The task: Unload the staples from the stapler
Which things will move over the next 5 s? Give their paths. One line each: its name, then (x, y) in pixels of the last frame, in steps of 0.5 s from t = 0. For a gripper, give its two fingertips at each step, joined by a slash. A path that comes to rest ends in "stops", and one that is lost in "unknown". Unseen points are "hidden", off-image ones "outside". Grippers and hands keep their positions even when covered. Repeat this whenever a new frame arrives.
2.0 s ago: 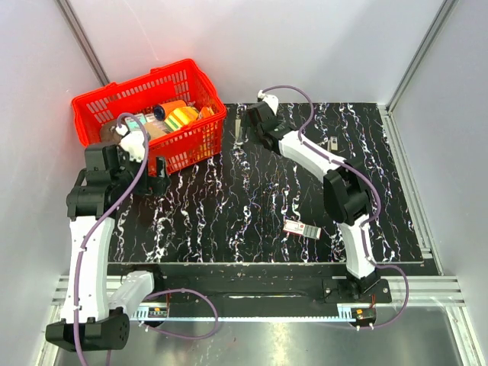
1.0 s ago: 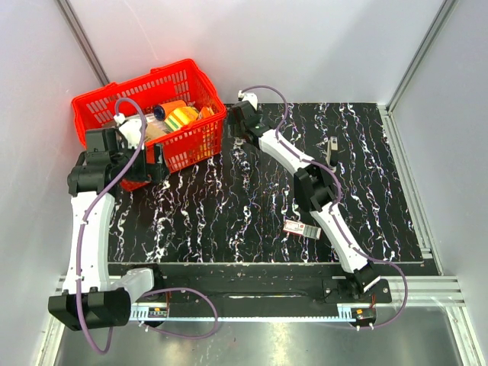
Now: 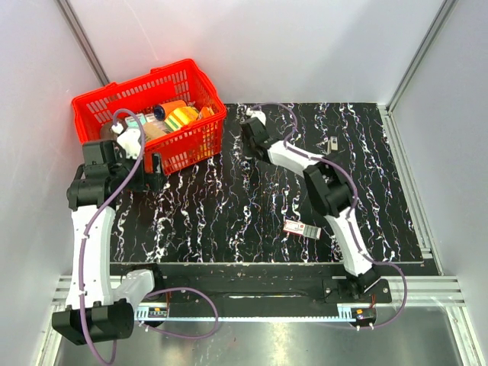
left gripper: (157, 155)/(160, 188) (158, 175)/(159, 207) (159, 181)/(157, 212) (159, 181)/(156, 213) (159, 182)/(156, 213) (159, 182)/(156, 213) (159, 183)/(156, 214) (161, 188)/(156, 217) (171, 197)/(165, 225) (179, 201)/(169, 227) (184, 197)/(172, 217)
right gripper: (244, 153)/(255, 155) (218, 212)/(229, 215) (187, 229)/(198, 232) (185, 229)/(196, 232) (184, 228)/(195, 231) (184, 229)/(194, 231) (183, 227)/(194, 230) (194, 216)/(205, 219) (190, 203)/(199, 208) (184, 196)/(194, 203) (182, 198)/(193, 205)

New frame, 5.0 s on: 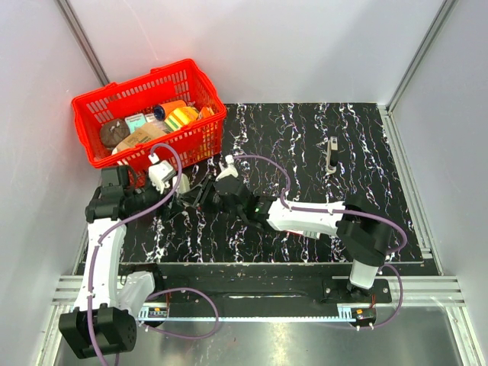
beige stapler: (184, 190) (189, 192) (192, 200) (190, 195) (190, 190) (193, 192) (196, 195) stops
left gripper: (184, 197)/(172, 217) (184, 198)/(172, 212) (187, 203)/(177, 214) (187, 191)/(180, 204) (186, 182)/(182, 192) (189, 187)/(183, 201) (193, 191)/(185, 211) (190, 195)/(181, 217) (186, 197)/(176, 222) stops
right gripper: (182, 197)/(193, 205) (184, 203)/(195, 210) (188, 210)/(197, 218) (196, 207)/(205, 214) (200, 200)/(209, 208) (203, 194)/(212, 202) (205, 187)/(214, 196) (245, 171)/(258, 179) (307, 147)/(325, 154) (313, 147)/(329, 152) (319, 148)/(333, 152)

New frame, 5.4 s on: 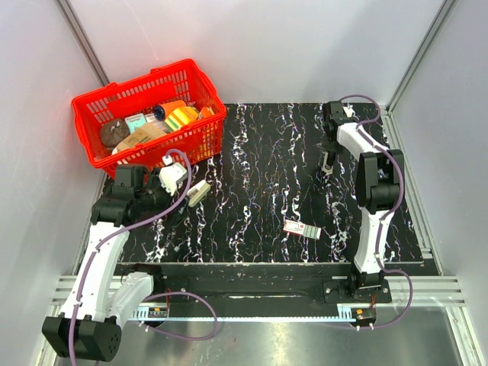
black and grey stapler: (330, 156) (301, 172) (273, 194) (265, 198) (265, 198) (255, 191) (244, 184) (241, 184) (240, 185) (243, 184) (246, 177)
left gripper: (187, 198)/(176, 222) (185, 199)/(174, 224) (181, 201)/(167, 227) (179, 202)/(164, 228) (178, 204)/(163, 230) (193, 197)/(183, 220) (215, 188)/(210, 210) (231, 192)/(225, 214) (236, 194)/(230, 214) (239, 189)/(232, 207) (243, 176)/(239, 189)
right gripper: (324, 148)/(335, 151) (295, 165)/(307, 169) (267, 187)/(279, 189) (257, 192)/(272, 194) (255, 194)/(271, 196) (250, 190)/(262, 194) (244, 186)/(252, 192) (241, 187)/(248, 194) (239, 191)/(246, 198) (243, 191)/(249, 199) (247, 189)/(256, 197)

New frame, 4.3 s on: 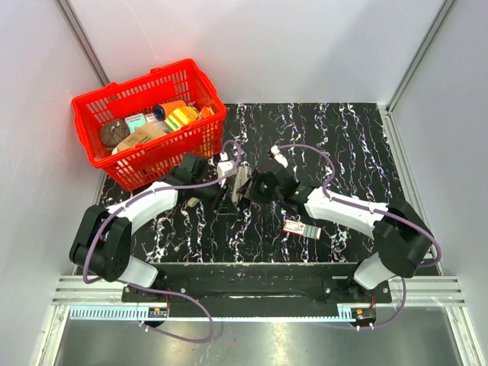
black and grey stapler: (242, 187) (245, 179) (249, 178) (251, 185) (263, 196) (279, 207) (277, 200) (272, 182) stops
left gripper: (238, 194)/(230, 213) (242, 180)/(236, 195) (246, 173)/(243, 185) (246, 179)/(246, 189) (242, 196)/(242, 209) (245, 195)/(241, 212) (242, 176)/(237, 193) (228, 171)/(220, 191) (210, 180)/(200, 201) (187, 183)/(178, 208) (177, 184)/(169, 210)
right gripper: (241, 191)/(247, 200) (246, 190)/(254, 197) (254, 192)/(262, 199) (262, 200)/(270, 207) (269, 201)/(279, 207) (276, 198)/(287, 203) (274, 192)/(285, 196) (269, 178)/(280, 182) (266, 178)/(282, 184) (241, 189)/(255, 202) (225, 200)/(237, 216)

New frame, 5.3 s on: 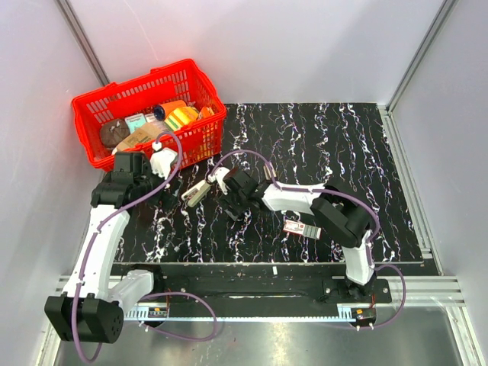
left gripper: (176, 181)/(169, 207) (176, 183)/(169, 209) (176, 185)/(169, 210) (177, 191)/(169, 216) (177, 192)/(169, 218) (178, 193)/(169, 219) (178, 195)/(169, 220) (179, 196)/(169, 221) (181, 195)/(171, 220) (182, 193)/(172, 218) (226, 194)/(212, 216)
right gripper: (223, 204)/(235, 220) (224, 205)/(234, 216) (228, 207)/(233, 213) (256, 209)/(261, 213) (289, 232)/(294, 236) (293, 235)/(298, 239) (297, 238)/(302, 242) (300, 242)/(306, 245) (305, 241)/(312, 244) (311, 240)/(318, 244) (317, 232)/(330, 244)

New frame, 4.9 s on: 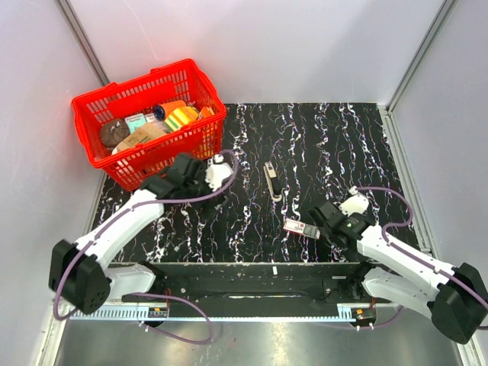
red and white staple box: (302, 229) (302, 229) (302, 231) (292, 230) (278, 229) (280, 228) (280, 228) (279, 228) (277, 228) (273, 228) (268, 227)
left gripper: (223, 193)/(210, 215) (241, 200)/(224, 220) (240, 203)/(223, 223) (239, 204)/(223, 223) (237, 204)/(221, 224) (242, 209)/(225, 227) (262, 222)/(244, 241) (272, 225)/(255, 241) (273, 222)/(257, 240) (271, 221)/(256, 238) (267, 217)/(252, 234)
right gripper: (319, 233)/(331, 245) (307, 229)/(325, 242) (304, 222)/(317, 234) (293, 219)/(308, 232) (271, 229)/(288, 242) (296, 209)/(314, 225) (299, 212)/(315, 227) (301, 217)/(312, 229) (301, 222)/(310, 232) (295, 221)/(303, 231) (289, 221)/(297, 230)

